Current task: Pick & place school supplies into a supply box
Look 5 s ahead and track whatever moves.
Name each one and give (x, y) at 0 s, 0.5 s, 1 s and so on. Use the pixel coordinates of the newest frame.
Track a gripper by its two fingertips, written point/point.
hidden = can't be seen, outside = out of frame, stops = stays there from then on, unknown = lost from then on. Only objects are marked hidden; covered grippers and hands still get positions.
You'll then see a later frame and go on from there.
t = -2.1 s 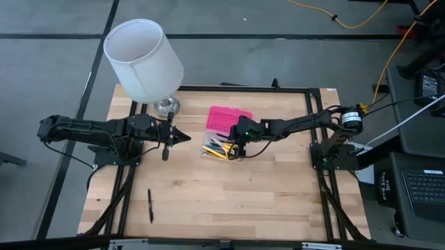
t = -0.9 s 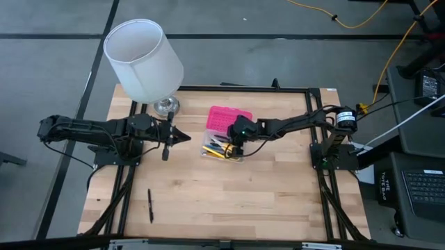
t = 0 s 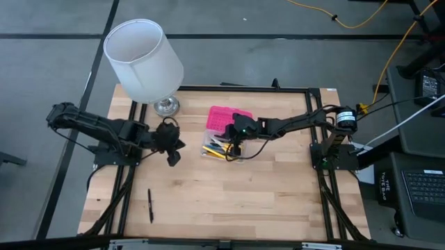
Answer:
robot's left gripper: (185, 145)/(185, 145) (163, 163)/(163, 163) (156, 170)/(156, 170) (148, 182)/(148, 182) (146, 194)/(146, 194) (148, 198)/(148, 198) (149, 199)/(149, 199) (149, 198)/(150, 198) (147, 199)/(150, 200) (150, 198)/(155, 200) (151, 200)/(156, 202)
robot's right gripper: (222, 136)/(222, 136) (222, 136)/(222, 136) (222, 136)/(222, 135) (221, 141)/(220, 140) (220, 143)/(220, 142) (215, 143)/(215, 142) stops

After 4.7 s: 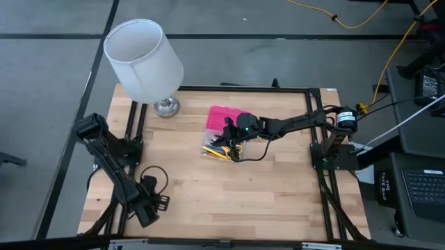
black pen: hidden hidden hidden hidden hidden hidden (176, 178) (183, 173) (194, 162) (207, 152) (221, 144)
robot's left gripper: (149, 199)/(155, 201) (149, 201)/(155, 203) (147, 201)/(153, 203) (148, 201)/(153, 202) (152, 202)/(154, 202) (163, 196)/(163, 197) (178, 178)/(179, 179) (185, 170)/(186, 170) (202, 159)/(202, 160) (212, 146)/(212, 147) (220, 137)/(220, 138)
robot's right gripper: (214, 144)/(214, 143) (214, 144)/(214, 143) (214, 144)/(214, 143) (214, 144)/(214, 143) (214, 144)/(214, 143) (214, 144)/(214, 143) (221, 143)/(221, 142) (227, 141)/(227, 140) (243, 144)/(243, 143) (249, 144)/(249, 143) (249, 134)/(249, 133)

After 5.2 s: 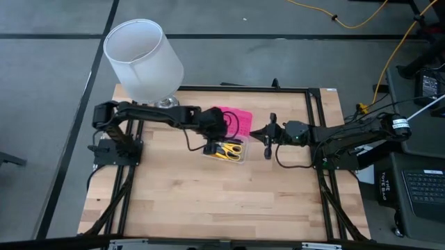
black pen: (227, 140) (225, 144) (223, 151) stops
robot's left gripper: (224, 138)/(224, 138) (225, 144)/(225, 145) (226, 145)/(226, 148) (220, 134)/(219, 136) (211, 128)/(211, 128) stops
robot's right gripper: (250, 135)/(250, 133) (250, 131)/(250, 129) (250, 131)/(250, 129) (250, 131)/(250, 130) (253, 120)/(254, 118) (249, 115)/(250, 114) (250, 116)/(251, 115) (252, 119)/(255, 117) (251, 118)/(257, 115) (249, 121)/(255, 119) (248, 120)/(254, 118)

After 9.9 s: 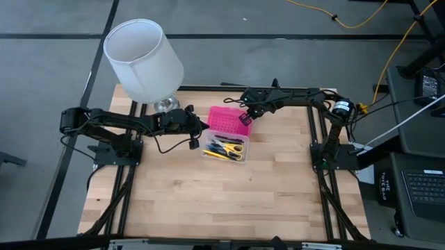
clear supply box with pink lid: (227, 135) (232, 133) (230, 135) (228, 139) (227, 142) stops
black pen: (224, 153) (229, 152) (229, 156) (229, 159) (229, 162) (230, 165) (231, 165) (233, 167) (235, 165) stops
black marker pen: (229, 139) (234, 138) (232, 142) (230, 144) (228, 148) stops
yellow-handled scissors: (229, 148) (235, 147) (235, 149) (234, 153) (234, 158) (234, 160) (236, 160) (237, 161) (237, 158) stops
robot's left gripper: (209, 127)/(209, 127) (210, 126)/(210, 127) (209, 123)/(209, 123) (207, 117)/(207, 117) (203, 109)/(203, 109) (206, 115)/(206, 115) (209, 117)/(209, 117) (210, 121)/(210, 121) (211, 126)/(211, 126) stops
robot's right gripper: (251, 114)/(251, 114) (254, 110)/(254, 110) (251, 110)/(251, 110) (249, 112)/(249, 112) (246, 113)/(246, 113) (247, 113)/(247, 113) (246, 113)/(247, 113) (246, 113)/(246, 113) (243, 115)/(243, 114) (242, 115)/(243, 114) (238, 115)/(239, 114)

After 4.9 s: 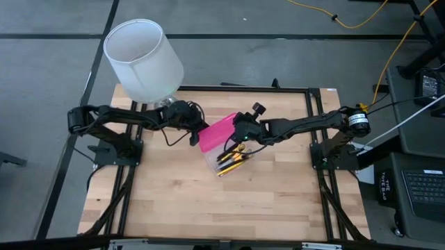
clear supply box with pink lid: (225, 144) (226, 146) (226, 148) (227, 148) (228, 150) (231, 154) (233, 157) stops
robot's left gripper: (210, 128)/(210, 128) (212, 130)/(212, 130) (212, 131)/(212, 131) (212, 131)/(212, 131) (216, 137)/(216, 137) (218, 145)/(218, 145) (219, 154)/(219, 154) (219, 150)/(219, 150) (201, 131)/(201, 131) (183, 126)/(183, 126) (175, 124)/(175, 124)
robot's right gripper: (238, 115)/(239, 114) (237, 117)/(238, 116) (235, 118)/(236, 116) (234, 120)/(238, 113) (239, 120)/(243, 113) (243, 122)/(247, 116) (245, 122)/(249, 115) (241, 135)/(244, 128) (245, 127)/(245, 127) (256, 128)/(256, 128) (266, 131)/(266, 131)

